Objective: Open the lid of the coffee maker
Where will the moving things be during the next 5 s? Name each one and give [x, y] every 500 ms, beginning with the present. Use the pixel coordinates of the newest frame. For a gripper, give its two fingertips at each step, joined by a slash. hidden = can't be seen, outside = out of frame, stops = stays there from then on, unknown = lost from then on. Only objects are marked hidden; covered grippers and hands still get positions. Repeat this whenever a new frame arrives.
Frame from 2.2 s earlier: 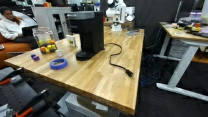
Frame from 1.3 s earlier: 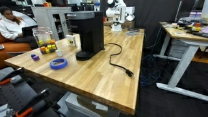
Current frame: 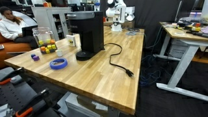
black robot gripper: outside outside outside outside outside outside outside outside [25, 14]/[48, 12] [33, 18]/[52, 16] [39, 20]/[53, 19]

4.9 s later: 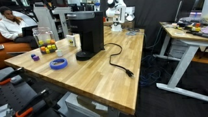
black coffee maker lid with gray handle: [82, 15] [82, 15] [82, 15] [82, 15] [82, 15] [82, 15] [82, 15] [82, 14] [82, 14] [83, 12] [84, 10]
black robot gripper: [36, 20]/[54, 19] [46, 21]/[51, 20] [50, 19]/[52, 18] [54, 19]/[56, 18] [57, 20]/[59, 19] [63, 19]/[65, 18] [66, 19]/[68, 18] [68, 19]/[70, 18] [70, 18]/[71, 17] [71, 14]/[73, 13] [72, 10]/[74, 9]

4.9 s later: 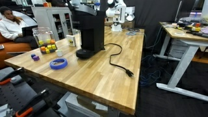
black robot gripper: [72, 11]/[74, 10] [72, 8]/[74, 7] [75, 4]/[77, 3] outside outside outside outside outside outside outside outside

